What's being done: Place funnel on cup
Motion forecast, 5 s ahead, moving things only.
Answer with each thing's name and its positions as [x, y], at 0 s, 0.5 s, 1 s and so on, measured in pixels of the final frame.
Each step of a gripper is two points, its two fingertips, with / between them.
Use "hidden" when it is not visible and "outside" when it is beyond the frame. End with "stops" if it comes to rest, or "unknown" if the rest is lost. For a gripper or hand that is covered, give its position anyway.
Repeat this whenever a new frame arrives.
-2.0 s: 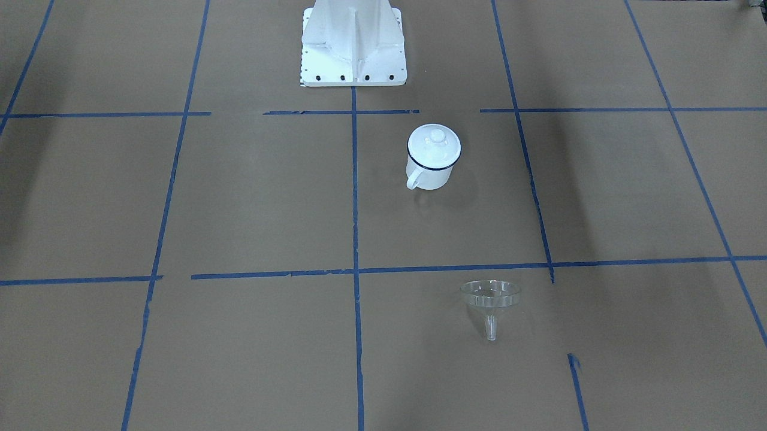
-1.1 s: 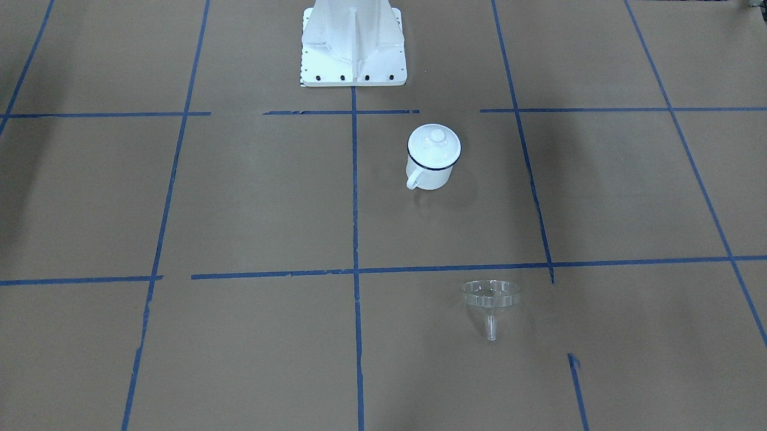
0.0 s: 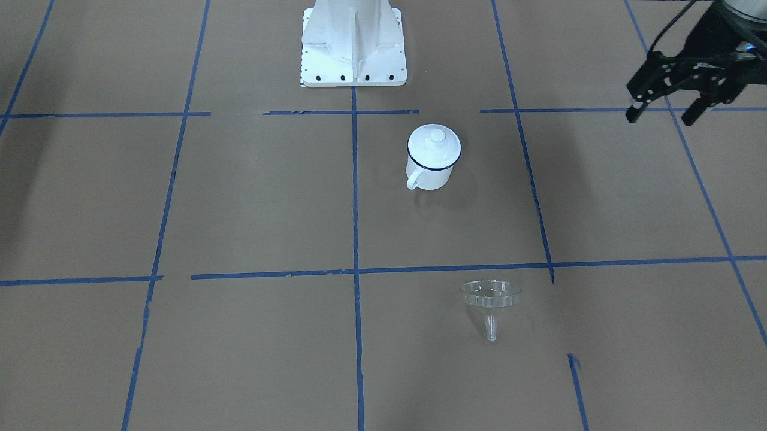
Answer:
white round lid: [434, 144] [434, 144] [434, 144] [434, 144] [434, 144] [434, 144] [434, 144] [434, 144] [435, 144] [450, 141] [475, 136]
robot's left gripper: [682, 125]/[629, 121] [557, 108]/[508, 107] [491, 111]/[444, 112] [465, 137]/[421, 140] [460, 145]/[423, 147] [459, 144]/[427, 146] [458, 141]/[426, 143] [454, 140]/[426, 141] [451, 138]/[425, 139] [446, 133]/[430, 134] [474, 114]/[456, 115]

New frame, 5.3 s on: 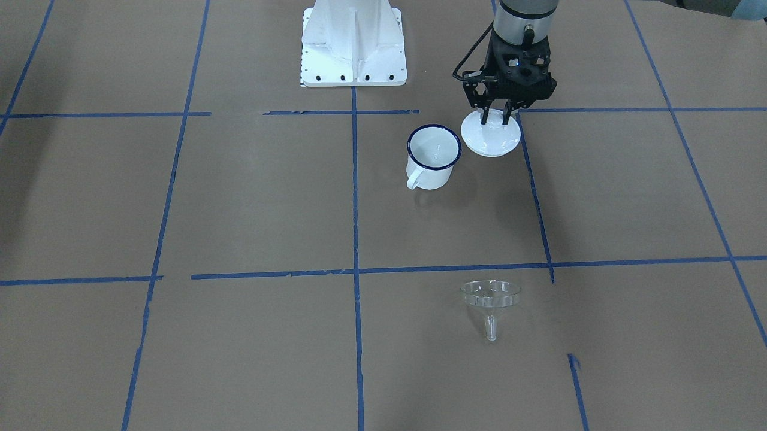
white round lid: [490, 133] [499, 161] [507, 189] [508, 197] [507, 200] [507, 200] [507, 200] [507, 200] hidden hidden hidden
robot's left gripper: [503, 123]/[485, 123] [519, 162]/[503, 161] [520, 186]/[505, 185] [526, 189]/[499, 188] [546, 190]/[503, 193] [521, 214]/[491, 234] [490, 252]/[473, 278] [483, 261]/[468, 286] [490, 277]/[477, 300] [496, 290]/[485, 312] [490, 306]/[486, 314]

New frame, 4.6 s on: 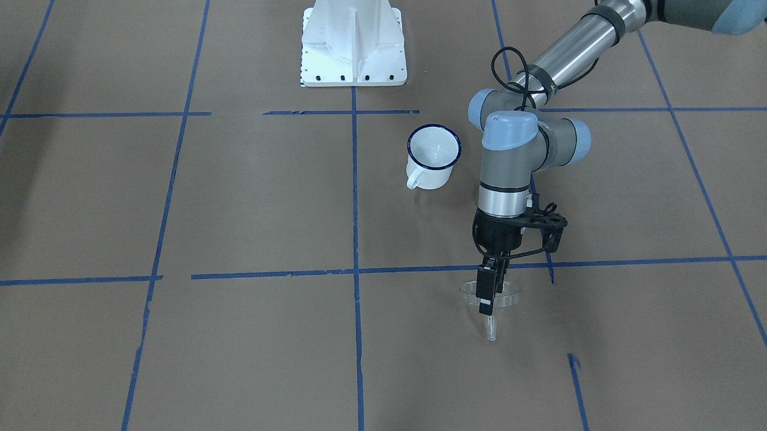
clear glass funnel: [490, 303] [493, 300] [495, 296] [498, 234] [501, 172] [482, 135] [454, 128] [442, 134] [439, 138] [436, 142] [434, 144]
robot's left gripper: [496, 292]/[485, 313] [489, 310]/[487, 315] [488, 307]/[488, 308] [507, 245]/[506, 246] [503, 172]/[502, 173] [445, 133]/[443, 134] [427, 134]/[425, 134] [418, 139]/[416, 139] [418, 142]/[403, 145] [429, 138]/[386, 143] [496, 163]/[445, 163]

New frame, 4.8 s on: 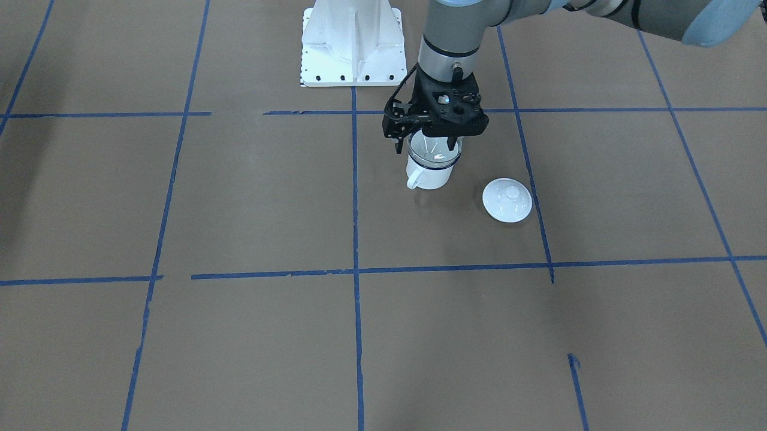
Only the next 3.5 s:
robot's left gripper: [448, 149]/[401, 151] [576, 178]/[521, 176] [758, 194]/[698, 184] outside outside stops

